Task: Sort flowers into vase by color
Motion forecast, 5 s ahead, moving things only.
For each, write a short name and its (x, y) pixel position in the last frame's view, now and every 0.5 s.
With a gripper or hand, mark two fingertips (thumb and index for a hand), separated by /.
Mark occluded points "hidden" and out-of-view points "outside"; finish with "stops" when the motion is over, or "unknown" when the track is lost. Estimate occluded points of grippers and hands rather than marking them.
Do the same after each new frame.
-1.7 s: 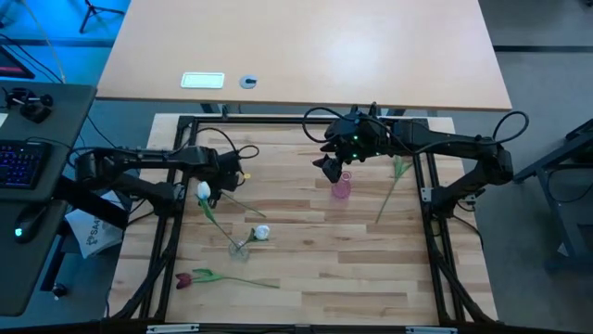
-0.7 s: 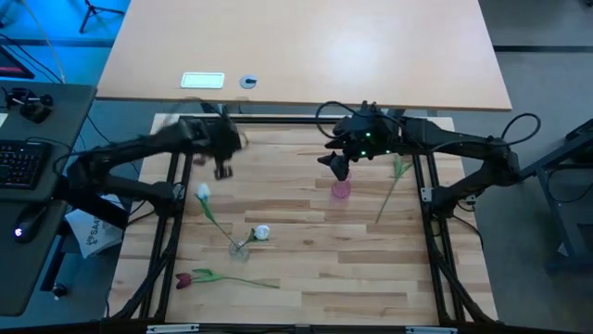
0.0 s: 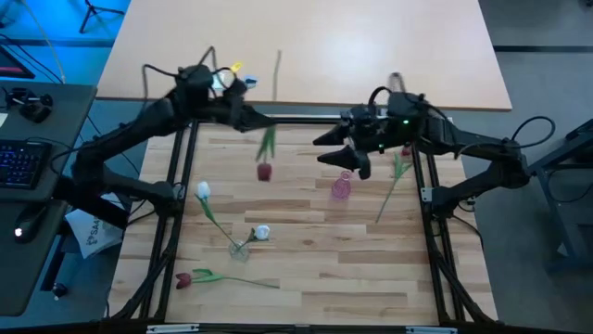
red tulip: (271, 122) (287, 123) (291, 135) (292, 142) (293, 143) (293, 145) (296, 140) (325, 124) (382, 130) (370, 140) (363, 145)
robot's left gripper: (274, 123)/(274, 123) (296, 120)/(296, 120) (295, 131)/(295, 131) (298, 143)/(298, 143) (298, 142)/(298, 142) (298, 139)/(298, 138) (289, 128)/(289, 127) (256, 104)/(256, 106) (258, 109)/(258, 115) (250, 116)/(249, 121) (223, 104)/(219, 109)
robot's right gripper: (318, 159)/(314, 144) (316, 133)/(323, 109) (312, 124)/(312, 110) (298, 133)/(296, 120) (297, 128)/(296, 123) (296, 126)/(296, 125) (300, 122)/(300, 122) (342, 105)/(342, 105) (379, 137)/(379, 137) (360, 149)/(360, 149) (357, 150)/(357, 150)

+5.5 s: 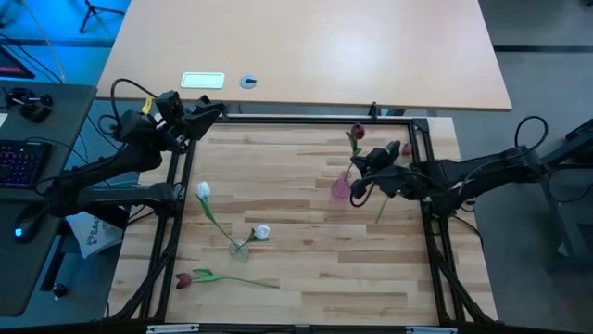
red tulip: (353, 155) (344, 166) (341, 160) stops
red tulip: (395, 180) (395, 180) (395, 180) (395, 180) (395, 180) (395, 180) (395, 180) (388, 161) (380, 136) (363, 135) (364, 136)
robot's left gripper: (224, 105)/(219, 110) (228, 107)/(224, 112) (230, 108)/(225, 113) (234, 104)/(230, 108) (240, 106)/(236, 109) (239, 106)/(235, 110) (239, 106)/(235, 110) (238, 106)/(235, 109) (236, 99)/(233, 102) stops
robot's right gripper: (352, 158)/(352, 158) (348, 165)/(351, 161) (357, 178)/(368, 164) (387, 180)/(404, 182) (394, 164)/(410, 170) (390, 169)/(407, 173) (388, 175)/(402, 177) (394, 176)/(395, 176) (380, 136)/(380, 136) (362, 137)/(362, 137) (364, 136)/(364, 136)

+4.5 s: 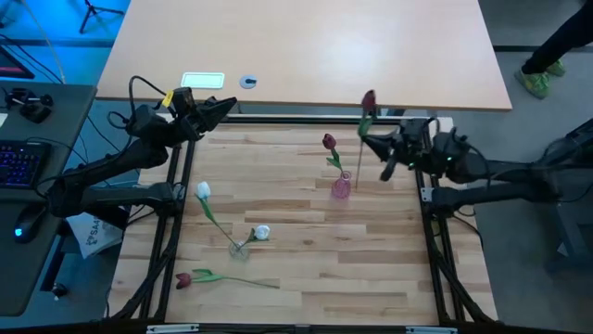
red tulip: (363, 135) (364, 136) (364, 136) (360, 137) (355, 145) (349, 158) stops
robot's left gripper: (236, 99)/(233, 102) (236, 99)/(233, 102) (236, 99)/(233, 102) (236, 99)/(233, 102) (236, 98)/(233, 101) (231, 97)/(227, 101) (224, 138)/(218, 147) (223, 132)/(218, 141) (226, 140)/(222, 149) (228, 145)/(224, 153) (228, 145)/(224, 152)
robot's right gripper: (362, 137)/(362, 137) (364, 136)/(364, 136) (363, 135)/(363, 135) (357, 139)/(357, 139) (353, 148)/(356, 143) (357, 159)/(365, 142) (359, 155)/(360, 136) (319, 240)/(313, 218) (297, 291)/(296, 267) (274, 313)/(274, 289) (266, 309)/(268, 287)

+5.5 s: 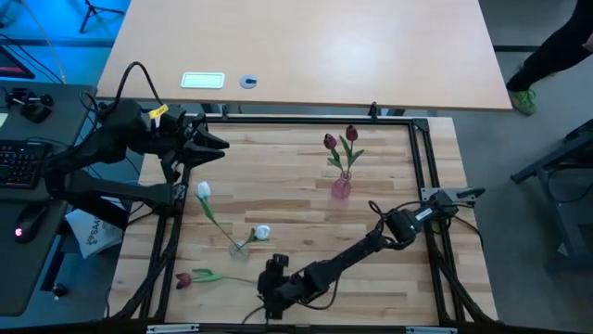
red tulip: (223, 278) (223, 278) (249, 285) (305, 283) (321, 270) (310, 239) (310, 184) (282, 146) (199, 155) (180, 116) (210, 116)
human hand: (584, 45)/(588, 50) (578, 45)/(585, 50) (574, 45)/(582, 51) (576, 45)/(584, 52) (575, 45)/(582, 52) (570, 43)/(577, 51) (569, 43)/(576, 50) (574, 47)/(581, 52) (567, 43)/(572, 48) (533, 41)/(538, 45) (516, 54)/(518, 60)
robot's left gripper: (228, 145)/(224, 152) (228, 145)/(224, 152) (196, 129)/(190, 138) (187, 117)/(181, 126) (184, 109)/(177, 118) (165, 98)/(157, 107) (195, 112)/(190, 123) (268, 161)/(263, 176) (204, 144)/(193, 165) (221, 144)/(212, 169) (247, 122)/(246, 147)
robot's right gripper: (258, 296)/(261, 275) (261, 286)/(262, 280) (287, 286)/(287, 286) (342, 290)/(342, 290) (371, 294)/(371, 294) (361, 273)/(361, 273) (364, 217)/(364, 217) (336, 202)/(336, 202) (282, 185)/(282, 185) (253, 156)/(253, 156) (284, 151)/(284, 151)

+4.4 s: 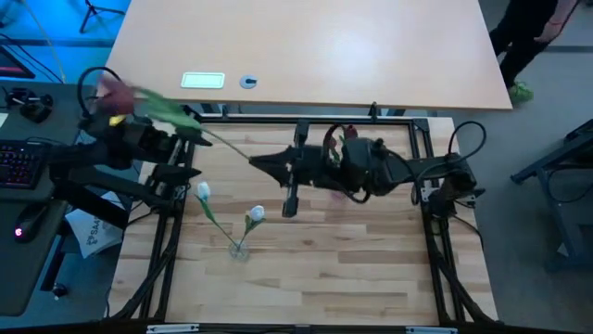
red tulip: (174, 116) (204, 116) (234, 117) (265, 91) (282, 83) (262, 101) (252, 114) (244, 121) (249, 129) (268, 137) (283, 143)
human hand: (536, 38)/(542, 42) (519, 51)/(522, 57) (502, 64)/(503, 72) (490, 69)/(492, 78) stops
robot's left gripper: (211, 145)/(201, 169) (249, 126)/(247, 151) (267, 127)/(269, 151) (249, 113)/(251, 134) (276, 117)/(275, 136) (275, 119)/(273, 138) (272, 118)/(271, 128) (266, 124)/(266, 124) (258, 131)/(258, 131) (280, 140)/(280, 140) (292, 150)/(292, 150)
robot's right gripper: (253, 160)/(253, 160) (268, 156)/(268, 156) (297, 148)/(297, 148) (327, 123)/(327, 123) (302, 141)/(302, 141) (293, 152)/(293, 152) (290, 159)/(290, 159) (290, 160)/(290, 160) (300, 158)/(298, 146) (287, 168)/(288, 153) (282, 161)/(284, 152)

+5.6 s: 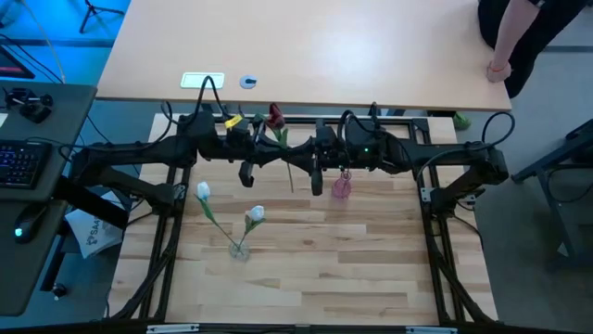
red tulip: (283, 144) (284, 145) (318, 163) (344, 171) (350, 160) (350, 155) (349, 157) (347, 160) (345, 165) stops
robot's left gripper: (290, 150)/(290, 150) (290, 148)/(289, 154) (271, 145)/(269, 158) (273, 141)/(271, 153) (272, 135)/(271, 147) (272, 134)/(271, 146) (272, 133)/(271, 146) (272, 133)/(271, 146) (268, 133)/(267, 146) (244, 129)/(244, 141) (233, 128)/(233, 128)
robot's right gripper: (282, 156)/(283, 153) (284, 155)/(284, 155) (320, 171)/(320, 171) (343, 184)/(343, 184) (340, 167)/(340, 167) (352, 147)/(352, 147) (352, 148)/(352, 148) (347, 156)/(349, 153) (349, 165)/(359, 151) (362, 173)/(365, 162) (363, 164)/(363, 163)

